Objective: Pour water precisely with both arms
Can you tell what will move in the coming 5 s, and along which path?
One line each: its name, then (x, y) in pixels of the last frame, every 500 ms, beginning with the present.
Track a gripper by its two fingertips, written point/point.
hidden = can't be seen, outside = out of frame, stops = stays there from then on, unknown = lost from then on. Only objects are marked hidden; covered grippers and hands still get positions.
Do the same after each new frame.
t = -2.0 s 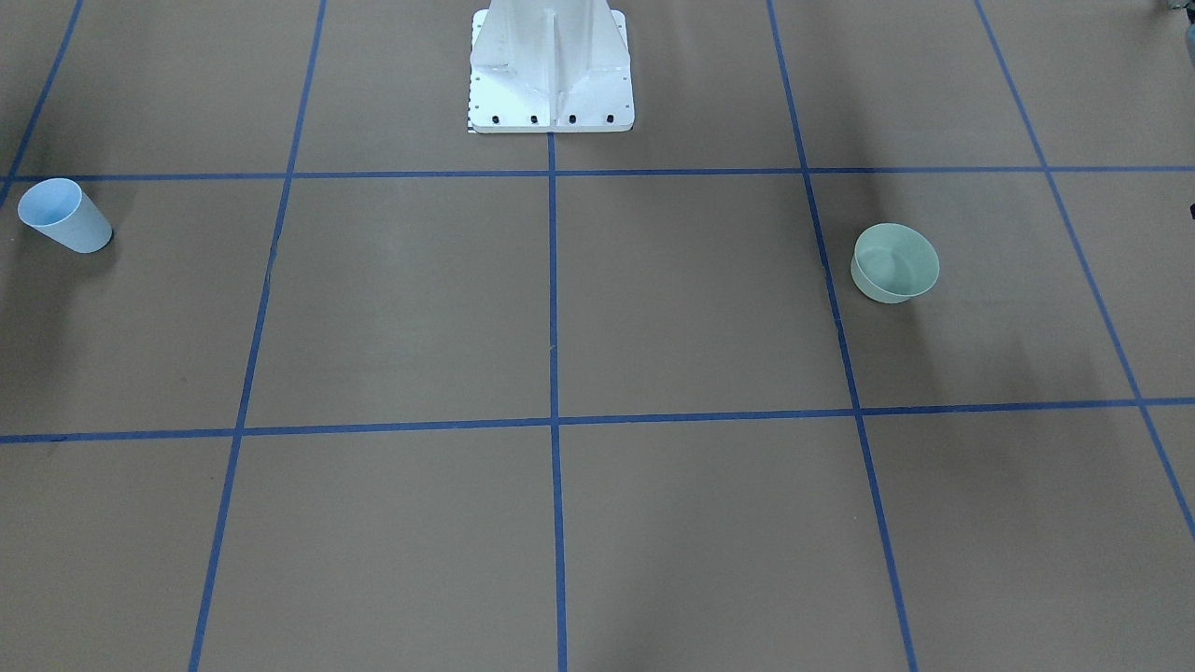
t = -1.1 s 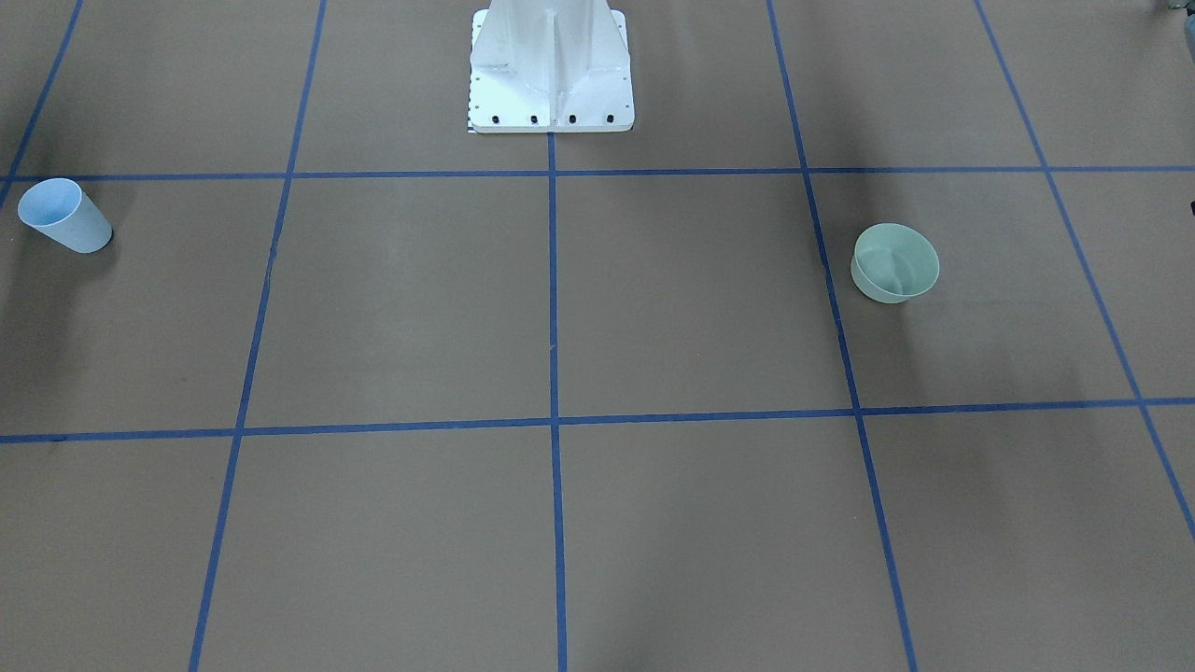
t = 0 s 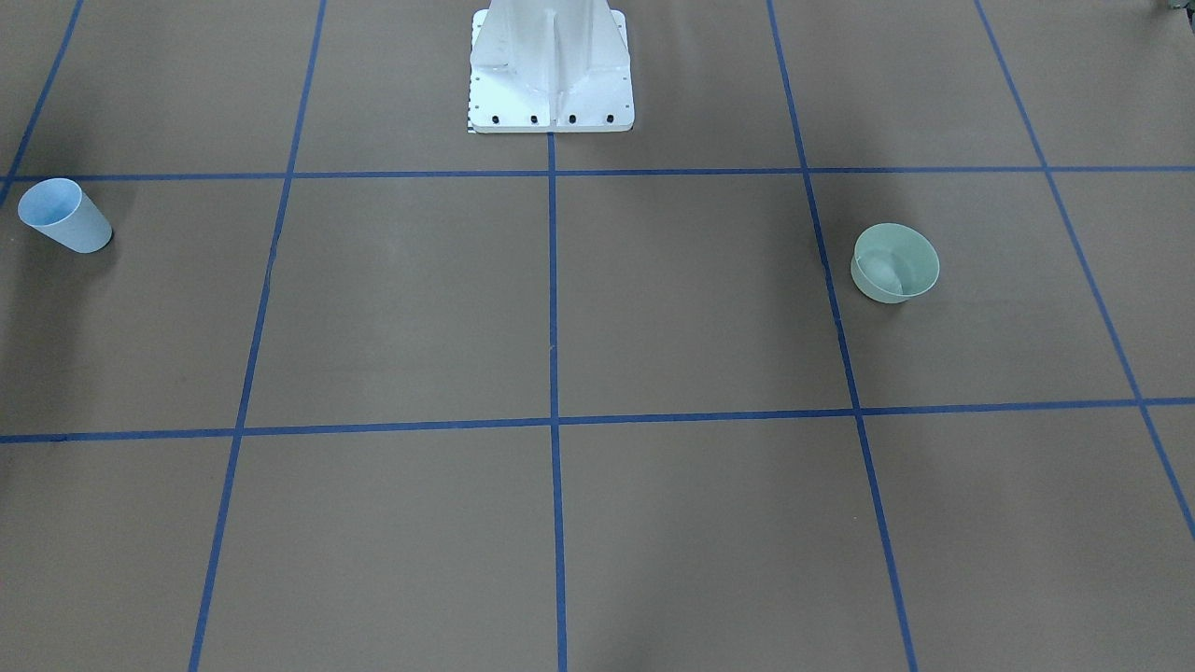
pale green bowl: (894, 263) (894, 263) (894, 263) (894, 263) (894, 263) (894, 263) (892, 262) (861, 250) (807, 248) (719, 263) (640, 286)
robot's left gripper: outside outside (1168, 254)/(1102, 220) (1089, 233)/(1033, 210) (1022, 248)/(966, 235) (963, 261)/(910, 249) (937, 279)/(911, 274) (905, 270)/(904, 270) (841, 265)/(840, 265) (709, 284)/(707, 284) (619, 317)/(617, 316)

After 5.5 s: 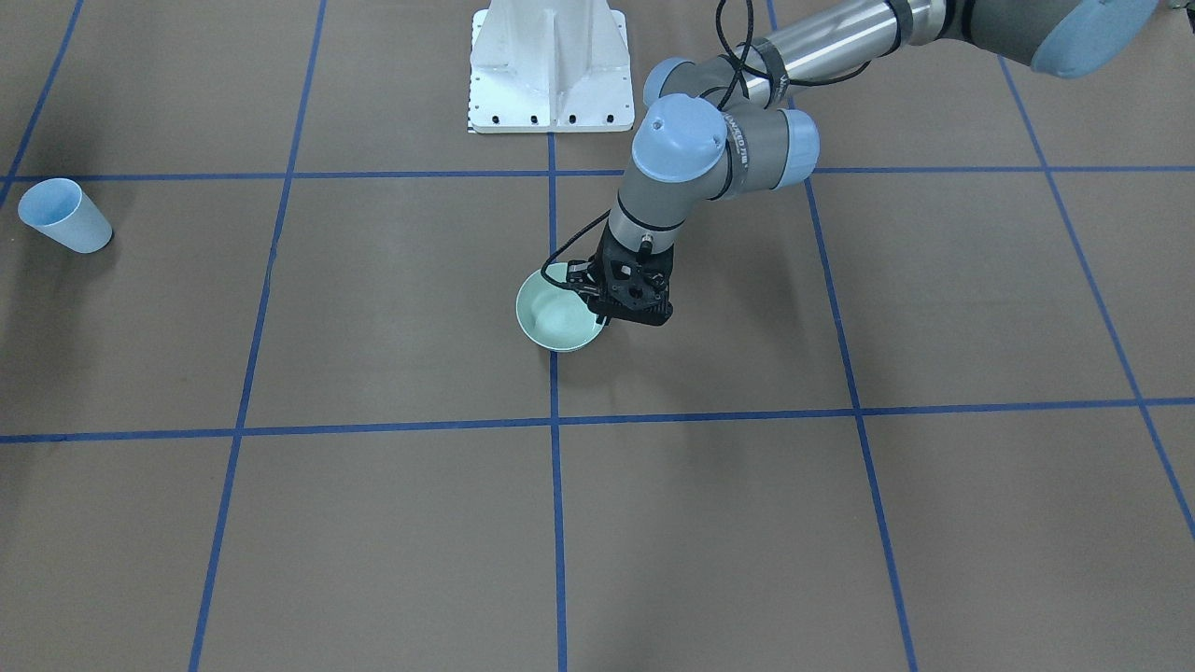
robot's left gripper: (595, 325)/(593, 325) (616, 331)/(573, 321) (716, 334)/(645, 314) (945, 329)/(867, 302) outside/(1146, 299) outside outside stops
robot's right gripper: outside outside outside outside (115, 251)/(39, 254) (128, 218)/(57, 204) (136, 210)/(62, 194) (124, 190)/(41, 189) (106, 196)/(31, 208) (105, 201)/(58, 211) (102, 201)/(61, 209)

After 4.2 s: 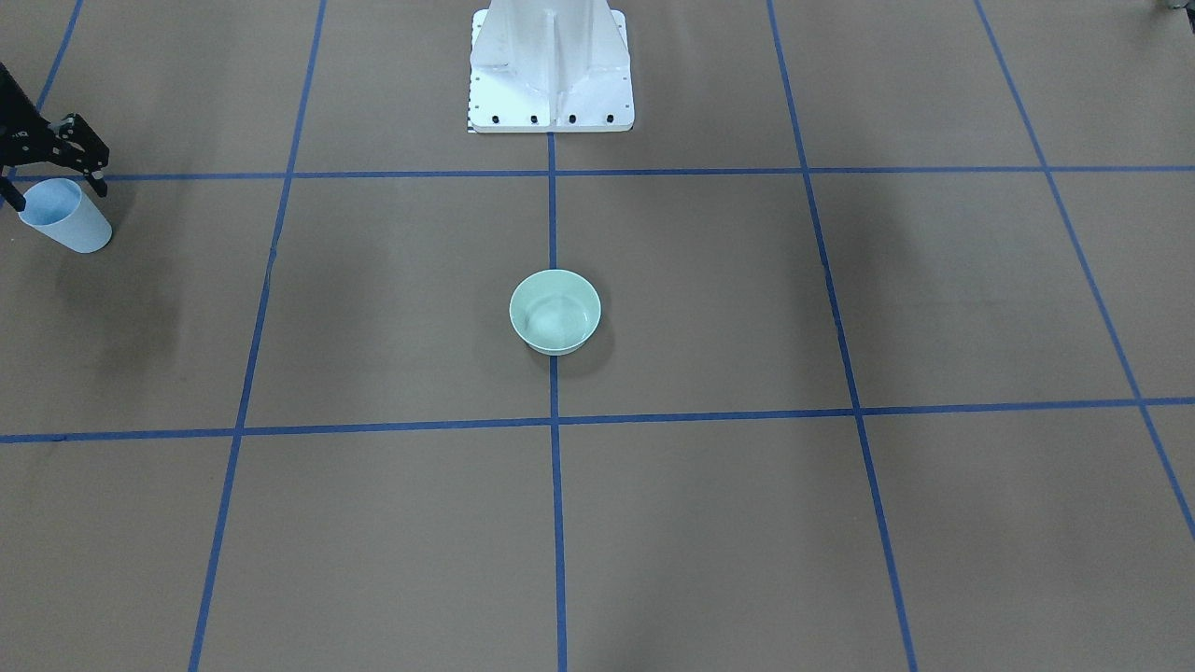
light blue cup: (65, 215) (65, 215) (64, 216) (64, 224) (87, 255) (110, 287) (210, 315) (324, 315) (428, 303) (513, 285) (556, 274)
robot's right gripper: (108, 197)/(40, 210) (104, 201)/(61, 210) (97, 203)/(67, 209) (88, 208)/(86, 209) (99, 220)/(96, 221) (132, 268)/(130, 268) (229, 304)/(227, 304) (355, 296)/(353, 297) (463, 277)/(460, 277) (539, 266)/(537, 267) (571, 253)/(569, 253)

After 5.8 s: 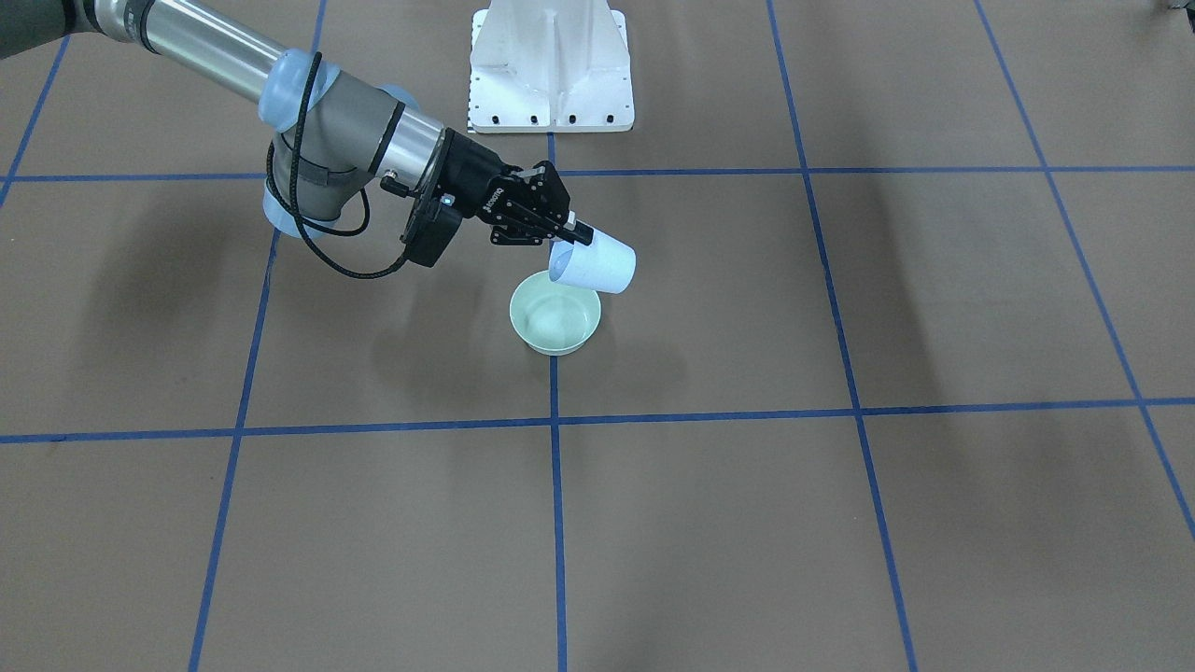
light blue cup: (592, 261) (590, 266) (588, 271) (577, 276) (526, 285) (475, 293) (403, 303) (292, 313) (182, 324) (98, 332) (92, 331)
robot's right gripper: (592, 243)/(591, 244) (591, 237)/(590, 238) (590, 236)/(589, 237) (585, 263)/(584, 264) (580, 255)/(578, 255) (525, 261)/(524, 261) (429, 298)/(428, 298) (308, 326)/(306, 326) (188, 329)/(185, 329) (111, 320)/(109, 320) (94, 320)/(83, 321)

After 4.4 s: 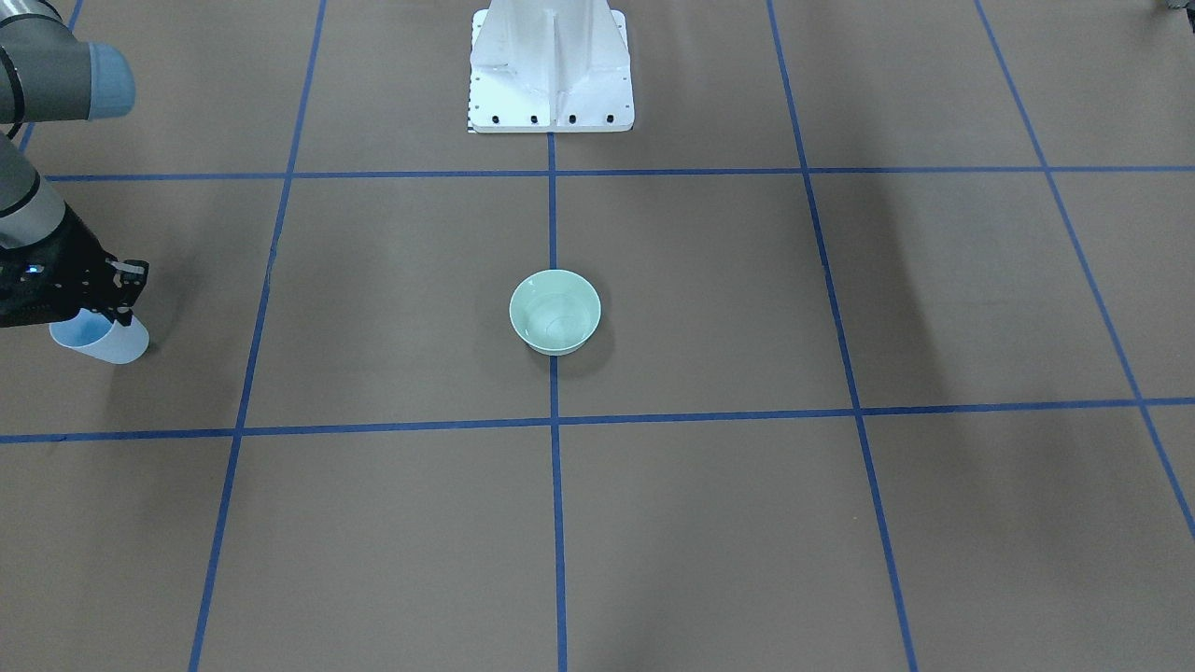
robot's left gripper: outside outside outside outside outside outside/(1138, 259) (1056, 278)/(984, 262) (896, 269)/(824, 253) (751, 250)/(686, 248) (648, 269)/(585, 271) (628, 293)/(580, 296)
robot's right gripper: (129, 321)/(127, 322) (91, 319)/(87, 320) (111, 319)/(71, 325) (113, 326)/(28, 338) (0, 324)/outside outside outside outside outside stops

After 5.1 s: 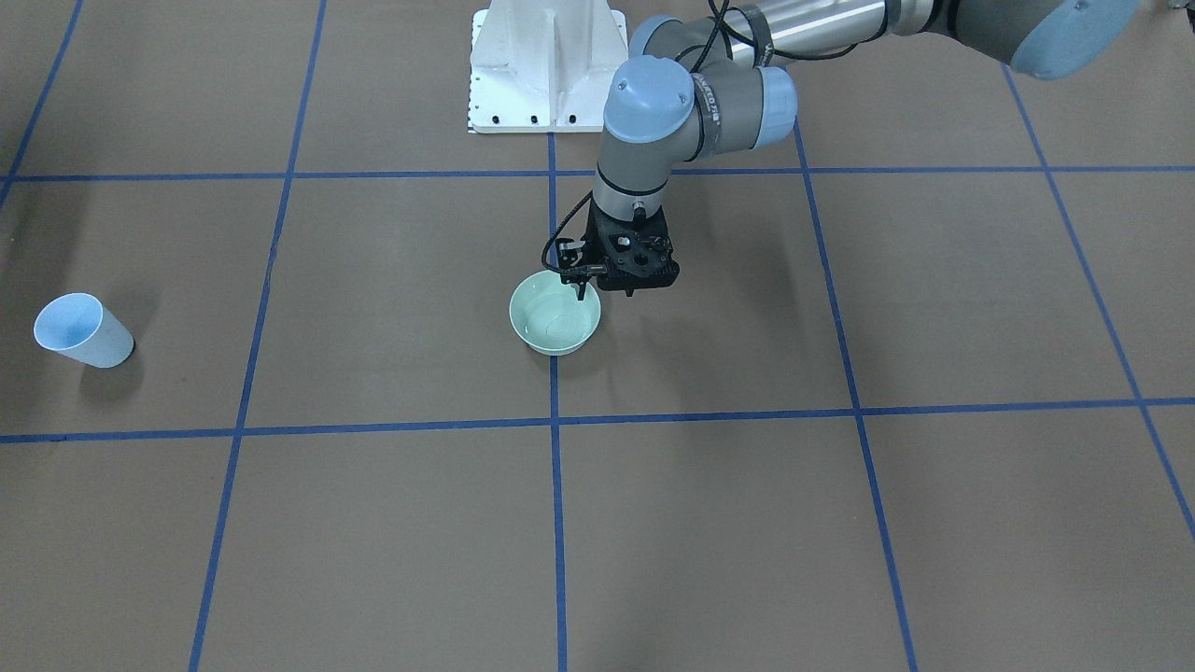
pale green bowl: (555, 312) (552, 304) (549, 297) (572, 290) (715, 283) (841, 278) (918, 277) (937, 286) (956, 295) (965, 299) (965, 299)
robot's left gripper: (626, 297)/(582, 299) (615, 305)/(584, 307) (590, 303)/(589, 303) (607, 287)/(606, 287) (744, 283)/(743, 283) (905, 290)/(904, 290) (966, 287)/(965, 287) (995, 299)/(994, 299) (1004, 301)/(1003, 300) (1036, 310)/(999, 296) (1151, 314)/(1080, 294)

